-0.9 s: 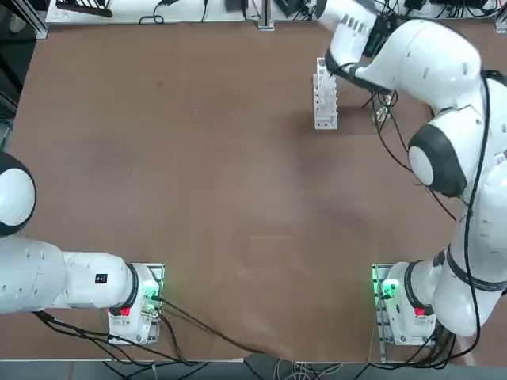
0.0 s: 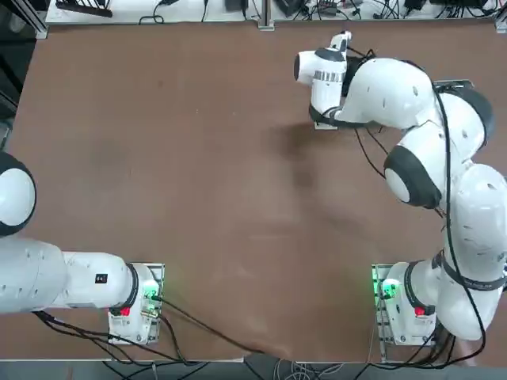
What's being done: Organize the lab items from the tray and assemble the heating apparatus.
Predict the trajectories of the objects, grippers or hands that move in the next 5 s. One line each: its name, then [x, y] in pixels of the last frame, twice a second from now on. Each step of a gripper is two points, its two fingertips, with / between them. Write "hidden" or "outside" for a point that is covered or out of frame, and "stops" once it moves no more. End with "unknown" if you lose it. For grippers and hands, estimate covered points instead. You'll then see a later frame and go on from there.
right gripper: [379, 74]/[383, 74] [378, 76]/[382, 76] [377, 78]/[381, 78] [376, 80]/[379, 80] [375, 81]/[379, 81] [375, 82]/[378, 82] [374, 84]/[377, 84] [373, 85]/[376, 85] [371, 86]/[375, 86] [368, 88]/[377, 85] [364, 89]/[383, 82]

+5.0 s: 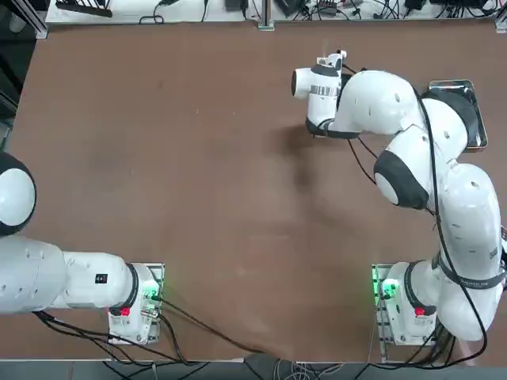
right gripper: [364, 89]/[383, 82] [362, 90]/[384, 81] [360, 89]/[384, 80] [361, 86]/[385, 78] [363, 81]/[387, 73] [372, 72]/[396, 64] [385, 59]/[410, 51] [398, 45]/[425, 38] [414, 29]/[441, 24] [425, 17]/[452, 13] outside

